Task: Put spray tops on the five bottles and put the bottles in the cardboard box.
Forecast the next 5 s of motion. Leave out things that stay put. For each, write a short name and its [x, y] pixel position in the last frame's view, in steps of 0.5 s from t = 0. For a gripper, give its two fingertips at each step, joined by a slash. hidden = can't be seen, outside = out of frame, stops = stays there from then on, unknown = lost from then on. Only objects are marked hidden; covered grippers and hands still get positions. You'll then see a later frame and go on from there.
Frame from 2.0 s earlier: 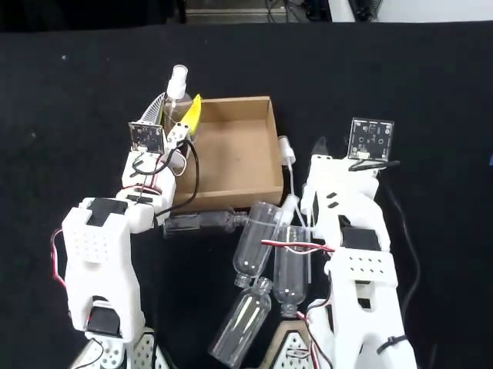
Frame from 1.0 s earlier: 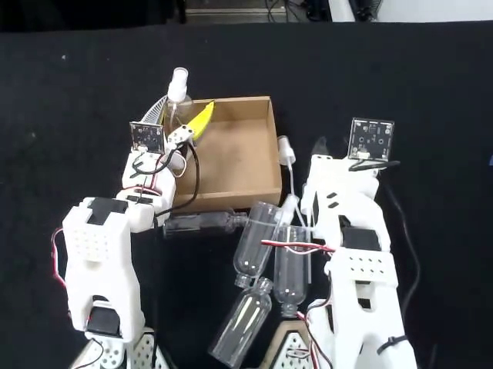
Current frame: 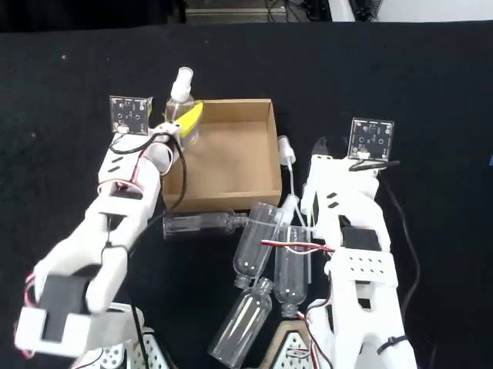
clear plastic bottle: [203, 224] [203, 224] [203, 224] [203, 224] [203, 224] [203, 225] [204, 226] [202, 230] [193, 241] [193, 240] [182, 238]
left gripper: [153, 97]/[203, 102] [142, 137]/[195, 142] [146, 185]/[189, 194] [132, 203]/[173, 212] [115, 203]/[161, 210] [112, 210]/[161, 216] [117, 217]/[168, 223] [118, 222]/[168, 231] [95, 235]/[144, 246] [116, 221]/[165, 227] [118, 211]/[168, 217]

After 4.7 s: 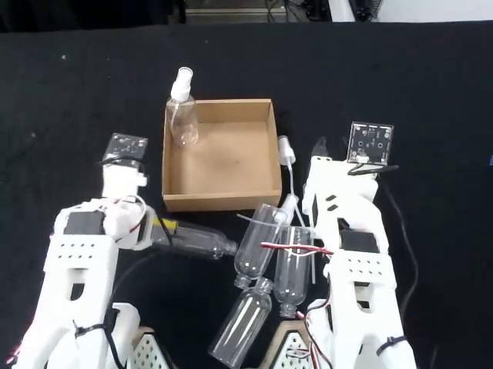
clear plastic bottle: [193, 240] [174, 237] [156, 235] [137, 233] [120, 234] [114, 234] [114, 234] [115, 235] [68, 240] [21, 245] hidden
left gripper: [128, 218]/[177, 225] [112, 206]/[161, 211] [96, 195]/[145, 196] [75, 198]/[123, 197] [48, 217]/[94, 214] [63, 214]/[110, 225] [100, 213]/[142, 238] [111, 211]/[153, 238] [65, 221]/[101, 240] [18, 230]/[50, 243] [0, 232]/[28, 241]

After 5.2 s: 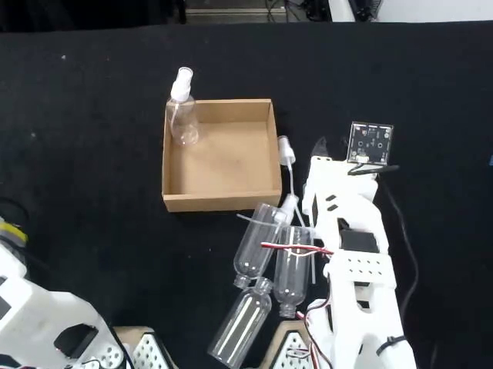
clear plastic bottle: hidden hidden [9, 256] [14, 250] [44, 222] [90, 211] [94, 215] [97, 218] stops
left gripper: [0, 231]/[27, 238] [0, 231]/[34, 239] [1, 236]/[42, 249] [6, 234]/[46, 246] [36, 213]/[73, 216] [74, 194]/[109, 189] [77, 197]/[111, 190] stops
right gripper: [323, 137]/[345, 138] [323, 137]/[345, 138] [323, 137]/[345, 138] [323, 137]/[345, 138] [323, 137]/[345, 138] [320, 138]/[342, 139] [305, 143]/[329, 143] [293, 148]/[316, 147] [283, 152]/[307, 151] [285, 151]/[309, 151] [287, 151]/[310, 151]

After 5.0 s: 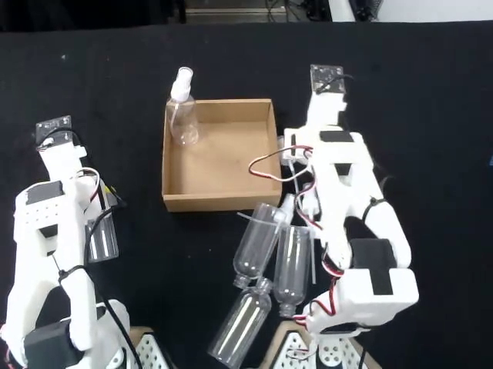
white spray top with tube: [291, 165] [292, 165] [293, 165] [293, 165] [293, 165] [293, 165] [295, 165] [299, 165] [303, 164] stops
right gripper: [287, 151]/[310, 151] [283, 152]/[307, 151] [281, 152]/[305, 151] [283, 152]/[307, 151] [282, 152]/[306, 151] [280, 153]/[304, 151] [281, 152]/[305, 151] [288, 151]/[311, 151] [295, 149]/[317, 151] stops

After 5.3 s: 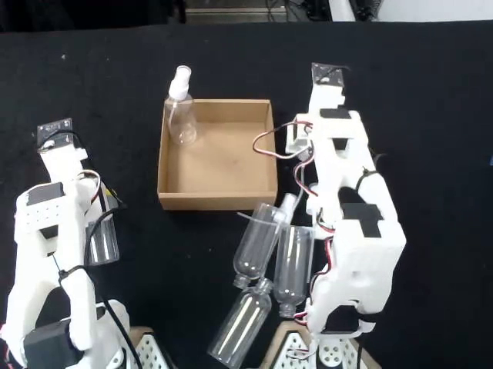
clear plastic bottle: [99, 221] [99, 221] [99, 221] [99, 221] [99, 221] [99, 221] [97, 214] [94, 203] [89, 189] [82, 173] [114, 163]
white spray top with tube: [304, 164] hidden hidden hidden hidden hidden hidden hidden [263, 103] [176, 76] [198, 59]
left gripper: [80, 202]/[115, 194] [80, 202]/[115, 194] [80, 202]/[115, 194] [80, 202]/[115, 194] [80, 202]/[115, 194] [80, 202]/[115, 194] [79, 197]/[114, 189] [77, 188]/[113, 181] [72, 175]/[110, 168] [62, 156]/[102, 147] [96, 142]/[137, 140]
right gripper: [297, 146]/[313, 148] [349, 158]/[364, 162] [401, 169]/[415, 176] [444, 186]/[458, 196] [444, 202]/[457, 212] [449, 194]/[463, 203] [407, 165]/[427, 170] [329, 128]/[359, 126] [246, 95]/[282, 87] [155, 69]/[194, 54] [178, 52]/[219, 41]

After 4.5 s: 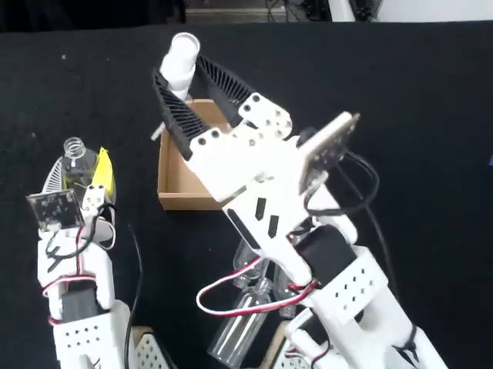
clear plastic bottle: [82, 173] [114, 163] [140, 155] [141, 155] [163, 163] [197, 176] stops
white spray top with tube: [176, 76] [198, 59] [216, 46] [211, 48] [204, 52] [205, 55] [207, 60] [210, 63] [219, 74] [221, 92] [214, 121]
left gripper: [62, 156]/[102, 147] [96, 142]/[137, 140] [124, 131]/[166, 135] [125, 131]/[168, 136] [151, 139]/[191, 148] [190, 150]/[225, 168] [193, 150]/[228, 170] [193, 148]/[228, 169] stops
right gripper: [155, 69]/[194, 54] [178, 52]/[219, 41] [196, 37]/[240, 30] [192, 40]/[235, 31] [185, 44]/[229, 35] [185, 48]/[227, 37] [185, 54]/[224, 40] [189, 59]/[228, 44] [196, 71]/[236, 56] [198, 87]/[236, 70] [190, 109]/[224, 89]

